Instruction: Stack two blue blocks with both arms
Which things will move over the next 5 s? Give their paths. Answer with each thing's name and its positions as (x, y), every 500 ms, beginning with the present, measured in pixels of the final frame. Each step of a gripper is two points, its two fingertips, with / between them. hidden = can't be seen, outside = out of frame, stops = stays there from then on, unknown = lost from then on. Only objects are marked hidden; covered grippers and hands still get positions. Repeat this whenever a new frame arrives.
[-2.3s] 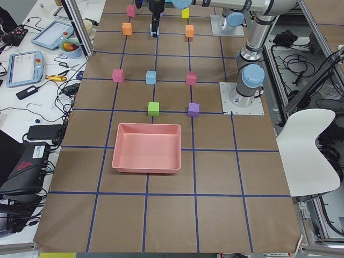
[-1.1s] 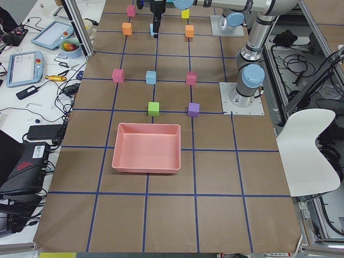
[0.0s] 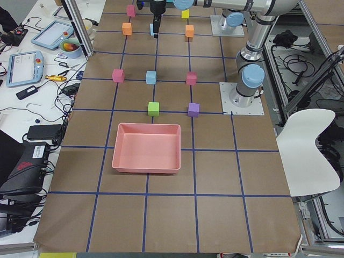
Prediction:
light blue block: (154, 30) (154, 30) (154, 30) (154, 30) (154, 30) (149, 34) (142, 40) (136, 45) (135, 49) stops
left gripper: outside outside (152, 25)/(152, 20) (153, 29)/(153, 25) (153, 31)/(153, 27) (148, 35)/(148, 31) (141, 41)/(141, 37) (134, 47)/(134, 42) (133, 50)/(133, 45) (133, 52)/(134, 47) (133, 53)/(134, 47)
right gripper: (156, 38)/(156, 33) (156, 38)/(156, 33) (156, 38)/(156, 33) (156, 38)/(156, 33) (156, 38)/(156, 33) (154, 44)/(154, 39) (151, 53)/(151, 47) (148, 62)/(148, 56) (146, 69)/(146, 63) (146, 74)/(146, 67) (147, 77)/(147, 71)

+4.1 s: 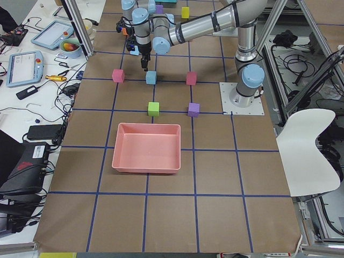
light blue block: (151, 77) (151, 77) (151, 77) (151, 77) (150, 77) (146, 68) (140, 56) (135, 43) stops
left gripper: (133, 51)/(133, 46) (133, 52)/(134, 47) (134, 53)/(134, 47) (134, 52)/(134, 46) (134, 38)/(134, 32) outside outside outside outside outside outside
right gripper: (146, 71)/(146, 65) (147, 75)/(147, 68) (148, 78)/(148, 72) (148, 81)/(148, 75) (149, 80)/(149, 74) (145, 71)/(145, 65) (140, 59)/(140, 53) (134, 46)/(135, 41) stops

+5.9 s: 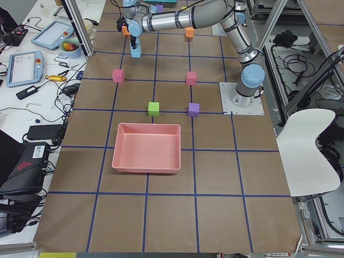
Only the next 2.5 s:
right gripper: (134, 48)/(134, 41) (135, 47)/(135, 40) (135, 46)/(135, 39) (143, 44)/(143, 38) (151, 43)/(151, 37) (157, 41)/(157, 35)

